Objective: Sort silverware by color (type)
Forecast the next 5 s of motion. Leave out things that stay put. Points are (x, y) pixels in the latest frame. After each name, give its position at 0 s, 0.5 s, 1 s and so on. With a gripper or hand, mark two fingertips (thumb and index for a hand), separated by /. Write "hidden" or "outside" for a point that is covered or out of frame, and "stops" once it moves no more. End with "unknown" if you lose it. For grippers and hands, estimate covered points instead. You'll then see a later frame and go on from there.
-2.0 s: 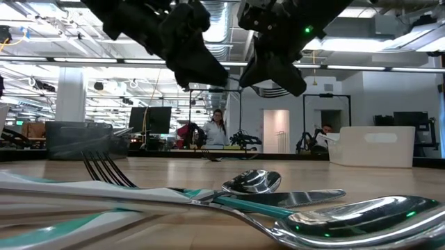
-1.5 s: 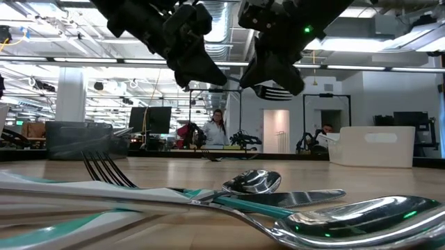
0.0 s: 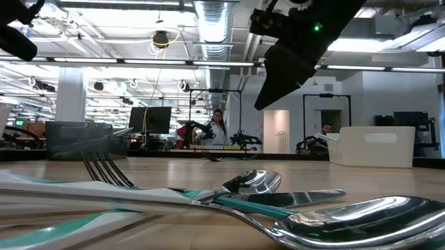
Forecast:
white plastic bin: (3, 121) (7, 135) stops
robot's left gripper: outside outside outside (95, 19)/(81, 10) (182, 17)/(179, 7) (183, 46)/(182, 38) (179, 53)/(178, 46) (179, 54)/(178, 47) (175, 61)/(174, 56) (175, 63)/(174, 58) (177, 66)/(177, 62)
robot's right gripper: (257, 107)/(262, 102) (266, 108)/(270, 103) (375, 82)/(361, 92) outside outside outside outside outside outside/(441, 152) outside (428, 142)/(415, 140)

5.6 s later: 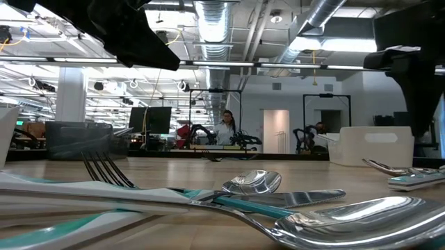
spoon with teal and white handle: (413, 171) (413, 171) (413, 171) (413, 171) (413, 171) (413, 171) (413, 171) (414, 172) (427, 172) (432, 172) (415, 155)
spoon with pale handle: (430, 174) (430, 174) (430, 174) (430, 174) (430, 174) (430, 174) (428, 175) (423, 176) (406, 181) (409, 181) (389, 164)
robot's left gripper: (178, 67)/(179, 64) (178, 68)/(179, 64) (165, 90)/(165, 87) (163, 93)/(163, 90) (163, 93)/(163, 91) (163, 93)/(163, 91) (165, 95)/(166, 96) (168, 96)/(169, 96) (172, 91)/(173, 91) (176, 91)/(178, 90) (177, 91)/(179, 90)
robot's right gripper: outside/(420, 135) outside/(421, 137) outside/(444, 150) outside/(430, 156) outside/(424, 158) outside/(433, 160) outside/(438, 160) outside/(438, 185) (395, 103)/(391, 103) (397, 132)/(390, 131) (441, 178)/(439, 177)

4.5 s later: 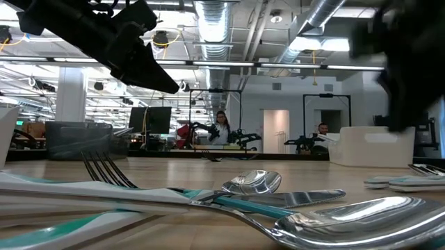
spoon with teal and white handle: (432, 172) (415, 155) (398, 138) (378, 122) (354, 108) (347, 107) hidden hidden hidden hidden hidden
spoon with pale handle: (409, 181) (389, 164) (369, 147) (362, 144) (374, 161) (379, 167) (379, 167) (379, 167) (365, 154) (352, 140) (340, 123)
robot's left gripper: (176, 91)/(178, 90) (177, 91)/(179, 90) (177, 92)/(180, 90) (178, 92)/(181, 91) (179, 98)/(184, 97) (179, 99)/(184, 98) (180, 99)/(185, 97) (179, 99)/(184, 98) (178, 99)/(184, 97) (177, 98)/(183, 97) (178, 95)/(184, 93)
robot's right gripper: (397, 132)/(390, 131) (441, 178)/(439, 177) (399, 161)/(399, 161) (328, 87)/(329, 87) (334, 81)/(335, 81) (331, 91)/(332, 91) (344, 128)/(347, 125) (324, 114)/(328, 112) (373, 144)/(362, 142) (395, 179)/(385, 176) (320, 114)/(320, 114)

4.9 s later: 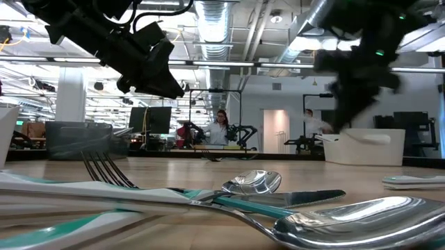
spoon with pale handle: (341, 129) (335, 98) (338, 141) stops
hand on the left: outside outside outside (262, 143)/(261, 146) (266, 139)/(267, 142) (272, 131)/(274, 132) (277, 121)/(281, 120) (265, 127)/(267, 127) (223, 126)/(220, 128) (179, 90)/(174, 86) (158, 118)/(154, 124)
hand on the right: outside outside outside (281, 133)/(280, 136) (284, 130)/(283, 132) (286, 124)/(286, 125) (284, 118)/(286, 117) (271, 113)/(270, 112) (247, 113)/(242, 115) (230, 117)/(225, 119) (212, 40)/(201, 35)
robot's left gripper: (177, 97)/(183, 95) (181, 95)/(187, 92) (178, 93)/(184, 91) (181, 94)/(187, 90) (188, 81)/(193, 76) (186, 84)/(190, 81) (182, 88)/(186, 86) (177, 68)/(180, 62) (173, 62)/(174, 55) (177, 76)/(180, 74) (185, 79)/(188, 77)
robot's right gripper: (334, 132)/(333, 132) (337, 101)/(338, 100) (351, 127)/(357, 124) (342, 100)/(344, 104) (364, 90)/(364, 98) (399, 126)/(401, 130) (395, 122)/(395, 128) (428, 102)/(416, 108) (439, 113)/(421, 120) outside outside

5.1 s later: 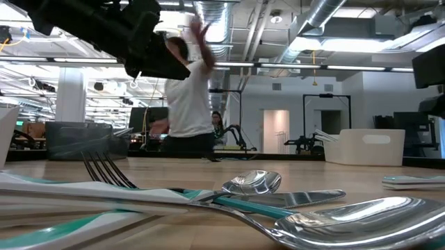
spoon with teal and white handle: (423, 182) (367, 111) (352, 81) (350, 102) (338, 141) stops
fork with teal handle: (238, 158) (238, 158) (238, 158) (238, 158) (238, 158) (238, 158) (238, 158) (238, 158) (238, 158) (238, 158) (253, 158)
hand on the left: (154, 124)/(149, 131) (80, 105)/(72, 103) outside outside outside outside outside outside outside outside outside
hand on the right: (208, 25)/(197, 18) (79, 108)/(72, 110) outside outside outside outside outside outside outside outside outside
robot's left gripper: (185, 77)/(189, 75) (192, 68)/(195, 63) (191, 73)/(195, 69) (187, 77)/(192, 74) (176, 94)/(181, 92) (176, 98)/(181, 95) (185, 88)/(191, 85) (175, 102)/(180, 102) (168, 103)/(173, 104) (164, 106)/(170, 106) (161, 108)/(168, 108)
robot's right gripper: outside (354, 109)/(354, 109) (347, 78)/(349, 77) (348, 103)/(351, 101) (341, 120)/(348, 116) (336, 124)/(343, 123) (272, 87)/(277, 91) (228, 116)/(230, 115) (231, 143)/(227, 141) (244, 155)/(242, 153) (275, 157)/(274, 159)

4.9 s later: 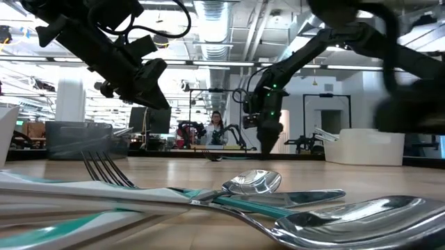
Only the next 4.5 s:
fork with teal handle: (250, 158) (264, 158) (266, 158) (265, 155) (258, 138) (259, 163) (257, 164) stops
robot's left gripper: (161, 108)/(168, 108) (158, 110)/(165, 110) (155, 112)/(161, 113) (154, 112)/(161, 113) (149, 101)/(157, 99) (176, 70)/(182, 64) (161, 79)/(167, 72) (156, 83)/(162, 76) (137, 84)/(142, 77) (134, 83)/(140, 76)
robot's right gripper: (268, 158)/(267, 158) (275, 145)/(274, 147) (267, 158)/(267, 158) (271, 162)/(271, 162) (250, 118)/(250, 118) (219, 76)/(219, 76) (224, 90)/(225, 92) (257, 161)/(261, 159) (301, 162)/(301, 160) (312, 122)/(313, 121)

